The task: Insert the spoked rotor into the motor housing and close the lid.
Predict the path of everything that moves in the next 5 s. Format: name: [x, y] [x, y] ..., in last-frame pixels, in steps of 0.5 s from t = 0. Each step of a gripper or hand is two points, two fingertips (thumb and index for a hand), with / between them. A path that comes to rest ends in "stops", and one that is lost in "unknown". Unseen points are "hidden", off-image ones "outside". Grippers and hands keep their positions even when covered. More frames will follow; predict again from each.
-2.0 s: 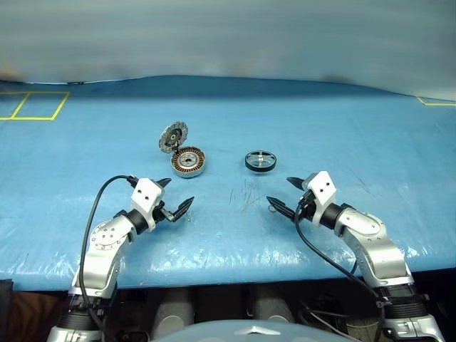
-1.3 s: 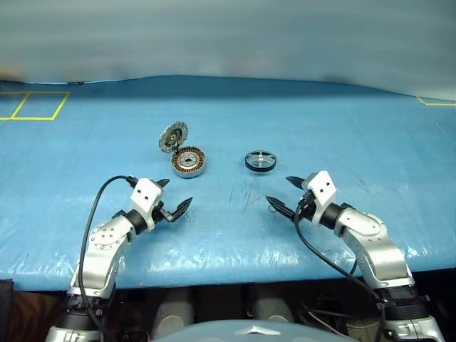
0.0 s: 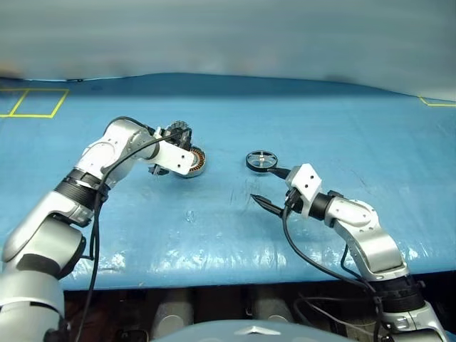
motor housing with copper coils: [188, 162] [188, 162] [188, 162] [195, 176] [203, 191] [208, 199] [210, 203] [210, 208] stops
round metal motor lid: [173, 137] [173, 137] [173, 137] [181, 150] [191, 166] [196, 171] [199, 175] [201, 178] stops
left gripper: [190, 143]/[168, 162] [197, 151]/[176, 170] [195, 156]/[178, 170] [198, 174]/[189, 183] [208, 191]/[200, 200] [213, 199]/[203, 211] [215, 202]/[204, 223] [214, 206]/[205, 238] [213, 204]/[220, 236] [207, 205]/[219, 234] [202, 205]/[216, 233]
right gripper: [267, 170]/[250, 194] [266, 170]/[249, 194] [267, 168]/[250, 193] [272, 171]/[254, 195] [277, 175]/[258, 198] [279, 176]/[259, 199] [279, 179]/[259, 201] [281, 185]/[260, 205] [280, 191]/[259, 207] [283, 197]/[261, 214] [282, 197]/[260, 214]
human hand: outside [447, 313]/[442, 303] [427, 275]/[435, 262] [426, 276]/[431, 263] [425, 277]/[430, 265] [423, 276]/[428, 264] [422, 275]/[427, 264] [423, 275]/[427, 264] [266, 182]/[260, 179] [263, 204]/[249, 199] [227, 182]/[215, 175]

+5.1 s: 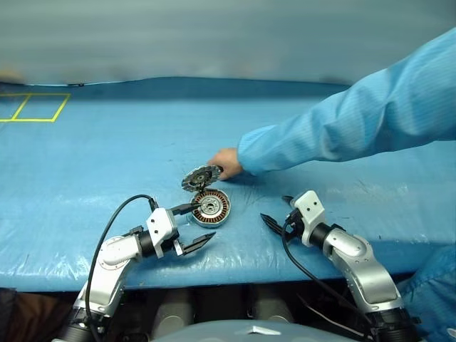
small dark ring washer: hidden [232, 185] [232, 185] [232, 185] [232, 184] [236, 187] [239, 199] [216, 203] [211, 205] stops
left gripper: [202, 204]/[216, 232] [197, 204]/[211, 232] [195, 205]/[210, 232] [193, 205]/[207, 231] [191, 202]/[206, 229] [191, 203]/[206, 230] [192, 207]/[206, 234] [188, 208]/[203, 234] stops
right gripper: [281, 197]/[260, 214] [278, 195]/[257, 212] [267, 188]/[247, 205] [246, 178]/[227, 192] [238, 177]/[226, 187] [239, 184]/[233, 189] [242, 195]/[236, 202] [219, 199]/[213, 207] [213, 201]/[208, 209] [212, 199]/[206, 210] [216, 193]/[206, 209]
human hand: [219, 178]/[209, 170] [278, 193]/[269, 189] [440, 252]/[438, 244] outside outside outside outside outside outside outside outside

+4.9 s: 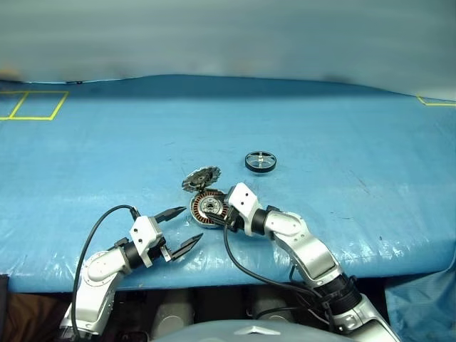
right gripper: [214, 196]/[204, 213] [224, 180]/[214, 194] [269, 141]/[255, 154] [268, 154]/[255, 166] [268, 160]/[256, 170] [267, 163]/[254, 172] [266, 162]/[252, 170] [268, 163]/[253, 171] [266, 163]/[252, 170] [267, 164]/[254, 170] [266, 166]/[256, 170]

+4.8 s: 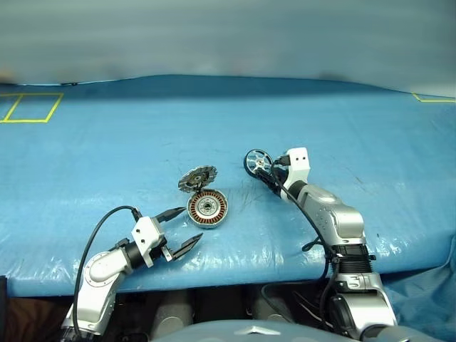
spoked rotor: [259, 164] [258, 164] [258, 168] [227, 205] [217, 205] [211, 205] [210, 205] [209, 206] stops
right gripper: [266, 165]/[255, 170] [265, 167]/[258, 171] [265, 173]/[261, 177] [236, 209]/[234, 213] [227, 209]/[225, 212] [222, 205]/[218, 213] [221, 200]/[216, 213] [218, 198]/[214, 207] [213, 196]/[212, 200] [220, 177]/[218, 180] [191, 157]/[190, 160]

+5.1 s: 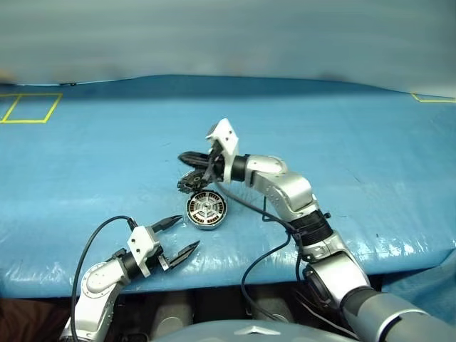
round metal motor lid: [197, 180] [204, 205] [206, 208] [207, 209] [208, 208] [208, 207] [208, 206] [209, 204] stops
left gripper: [183, 216]/[199, 241] [182, 219]/[198, 243] [182, 218]/[199, 242] [183, 216]/[200, 241] [183, 217]/[200, 242] [183, 217]/[200, 242] [182, 217]/[199, 242] [182, 216]/[199, 240] [180, 208]/[199, 230] [184, 207]/[202, 229] [186, 209]/[203, 230]
right gripper: [180, 155]/[178, 157] [195, 192]/[193, 196] [198, 195]/[197, 198] [208, 194]/[204, 202] [211, 191]/[196, 215] [209, 192]/[196, 214] [209, 190]/[197, 210] [209, 188]/[198, 209] stops

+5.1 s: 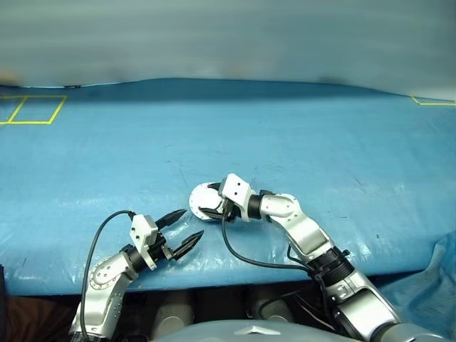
left gripper: [187, 209]/[204, 230] [186, 211]/[203, 232] [187, 212]/[204, 233] [190, 210]/[204, 227] [194, 201]/[201, 210] [198, 200]/[200, 204] [196, 200]/[197, 203] [196, 200]/[198, 203] [199, 200]/[200, 202] stops
right gripper: [207, 186]/[198, 208] [208, 187]/[199, 209] [208, 187]/[200, 209] [209, 187]/[201, 209] [208, 187]/[200, 209] [209, 187]/[200, 208] [209, 187]/[200, 208] [211, 185]/[201, 208] [215, 184]/[203, 207] [223, 179]/[208, 201] [234, 188]/[228, 194]

